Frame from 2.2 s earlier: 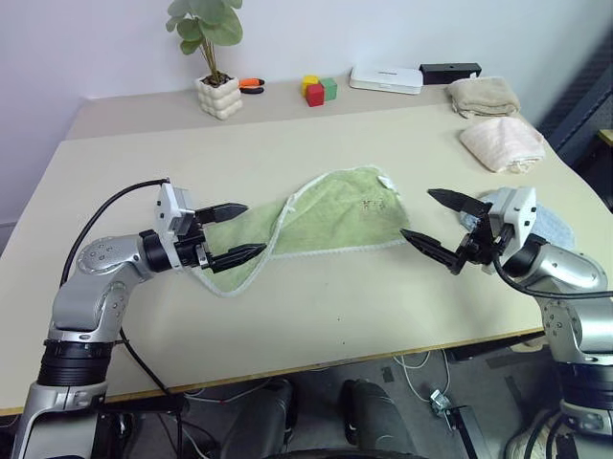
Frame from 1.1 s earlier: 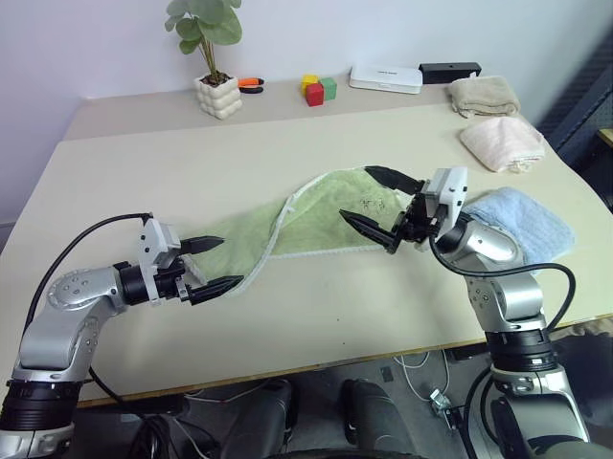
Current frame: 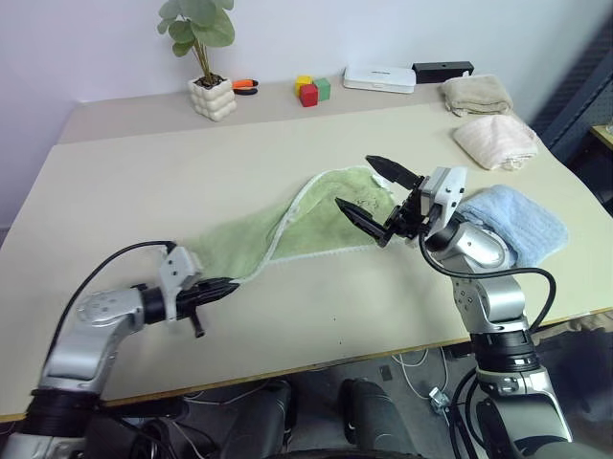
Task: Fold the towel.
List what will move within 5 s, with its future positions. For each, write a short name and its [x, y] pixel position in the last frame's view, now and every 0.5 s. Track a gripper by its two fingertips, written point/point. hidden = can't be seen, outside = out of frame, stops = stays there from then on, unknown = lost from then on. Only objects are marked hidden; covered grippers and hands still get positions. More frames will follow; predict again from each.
green towel with white trim: [298, 224] [302, 231] [302, 232] [303, 235] [315, 257] [319, 268] [319, 268] [319, 267] [303, 220] [274, 150] [285, 209]
left gripper: [234, 279]/[239, 284] [201, 267]/[206, 271] [201, 250]/[206, 255] [207, 235]/[212, 240] [211, 231]/[217, 235] [212, 226]/[219, 231] [215, 228]/[220, 233] [215, 227]/[221, 232] [189, 174]/[195, 178] [148, 110]/[155, 113] [171, 209]/[177, 214]
right gripper: [365, 157]/[335, 198] [380, 188]/[359, 228] [380, 213]/[370, 237] [380, 238]/[379, 243] [405, 280]/[406, 293] [384, 221]/[380, 273] [417, 177]/[388, 201] [413, 214]/[396, 227] [403, 173]/[399, 176] [396, 120]/[393, 123] [395, 214]/[391, 219]

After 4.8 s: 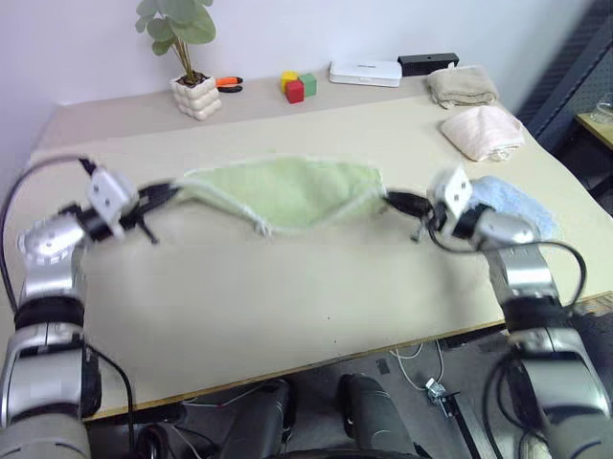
green towel with white trim: [284, 190] [285, 245] [289, 241] [286, 240] stops
left gripper: [175, 183]/[181, 187] [163, 263]/[169, 268] [157, 251]/[163, 255] [165, 237]/[170, 241] [172, 223]/[178, 227] [177, 228]/[189, 244] [176, 194]/[184, 202] [202, 171]/[206, 173] [193, 213]/[197, 215] [168, 208]/[193, 212] [202, 222]/[218, 252]
right gripper: [385, 192]/[381, 196] [414, 257]/[410, 264] [424, 230]/[420, 237] [411, 217]/[407, 223] [397, 203]/[394, 208] [393, 198]/[383, 221] [388, 174]/[380, 187] [374, 168]/[369, 170] [391, 202]/[386, 204] [419, 180]/[391, 178] [412, 237]/[406, 229]

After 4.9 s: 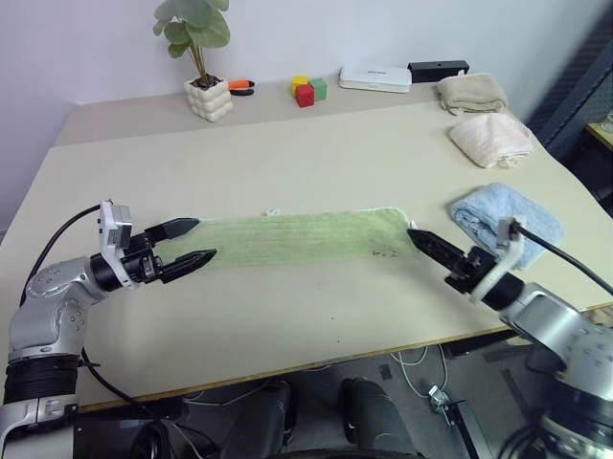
green towel with white trim: [283, 240] [283, 240] [293, 238] [318, 234] [297, 235] [282, 236] stops
left gripper: [200, 221]/[216, 251] [208, 224]/[222, 258] [208, 224]/[222, 259] [206, 220]/[221, 255] [207, 214]/[224, 249] [204, 217]/[222, 251] [204, 219]/[222, 252] [207, 217]/[225, 252] [210, 226]/[229, 258] [209, 254]/[225, 262] [205, 283]/[216, 264]
right gripper: [412, 234]/[407, 229] [412, 247]/[401, 229] [413, 246]/[406, 229] [433, 229]/[431, 223] [352, 231]/[350, 228] [308, 240]/[304, 245] [300, 230]/[293, 248] [308, 203]/[303, 209] [307, 222]/[303, 227] [320, 196]/[301, 223] [338, 193]/[325, 237]

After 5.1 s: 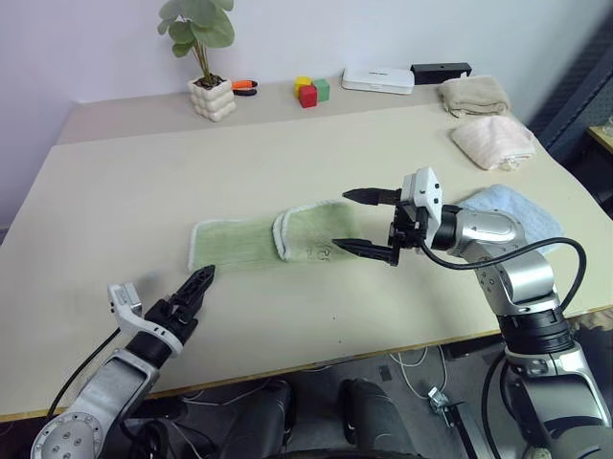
green towel with white trim: [278, 238] [290, 234] [305, 228] [325, 219] [339, 224] [339, 231] [339, 231] [339, 231] [339, 231] [334, 232] [329, 232]
left gripper: [204, 289]/[214, 265] [228, 256]/[235, 237] [263, 221]/[268, 211] [318, 195]/[321, 191] [377, 222]/[385, 230] [370, 229]/[393, 251] [340, 178]/[358, 191] [335, 182]/[339, 183] [318, 197]/[322, 199] [293, 184]/[308, 184] [264, 176]/[292, 172]
right gripper: [342, 194]/[331, 241] [367, 195]/[353, 239] [399, 196]/[383, 238] [423, 197]/[404, 238] [442, 190]/[416, 230] [451, 174]/[419, 210] [447, 144]/[412, 160] [374, 175]/[368, 178] [357, 202]/[353, 205] [386, 191]/[367, 198] [424, 167]/[386, 184]

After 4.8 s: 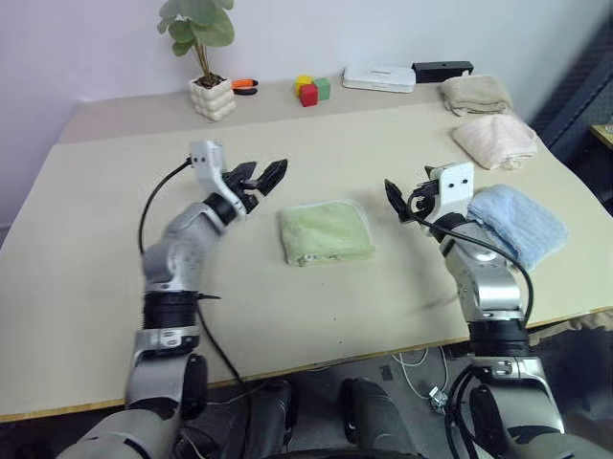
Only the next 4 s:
green towel with white trim: [327, 232] [333, 232] [339, 232] [354, 231] [340, 218] [257, 200] [201, 213] [144, 227] [125, 229]
left gripper: [257, 162]/[287, 160] [275, 197]/[299, 191] [294, 232]/[310, 221] [325, 237]/[334, 228] [318, 224]/[322, 219] [242, 210]/[245, 205] [205, 224]/[209, 216] [168, 237]/[172, 227] [171, 251]/[179, 235]
right gripper: [425, 166]/[385, 179] [422, 169]/[388, 191] [418, 171]/[391, 204] [427, 169]/[399, 204] [427, 180]/[402, 219] [418, 194]/[399, 239] [411, 192]/[393, 235] [404, 189]/[387, 231] [399, 184]/[383, 226]

